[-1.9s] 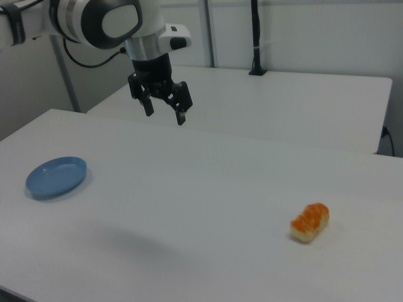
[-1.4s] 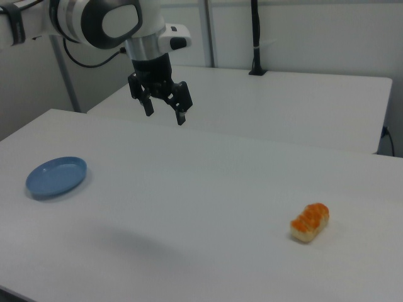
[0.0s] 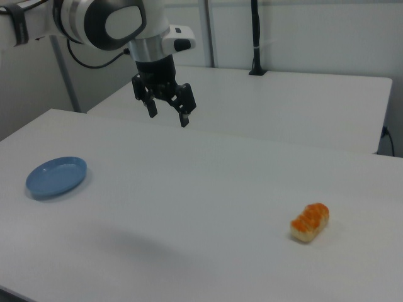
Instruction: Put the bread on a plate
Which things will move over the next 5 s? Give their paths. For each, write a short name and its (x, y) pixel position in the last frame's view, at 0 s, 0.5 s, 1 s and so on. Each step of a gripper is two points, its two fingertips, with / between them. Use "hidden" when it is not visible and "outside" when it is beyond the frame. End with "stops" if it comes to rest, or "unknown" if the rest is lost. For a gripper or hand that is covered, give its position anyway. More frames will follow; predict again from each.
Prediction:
gripper: (183, 124)/(154, 116) (180, 123)/(151, 115) (179, 122)/(150, 115) (179, 122)/(150, 115) (187, 123)/(158, 115) (206, 131)/(177, 121) (267, 184)/(244, 168) (307, 217)/(284, 199) (319, 228)/(296, 210) (315, 229)/(294, 213) (312, 228)/(302, 221)

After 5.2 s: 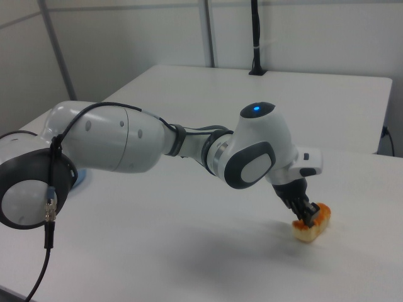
orange-topped bread roll: (311, 223) (252, 181) (193, 139) (137, 121) (84, 131) (64, 154) (58, 165) (59, 167) (60, 169) stops
gripper: (310, 226)/(305, 222) (289, 185)/(285, 182) (203, 129)/(199, 127) (128, 117)/(124, 116) (79, 132)/(75, 131) (63, 155)/(59, 154) (56, 166)/(52, 165) (59, 170)/(50, 167) (64, 161)/(47, 155) (87, 129)/(66, 126) (127, 115)/(100, 113)

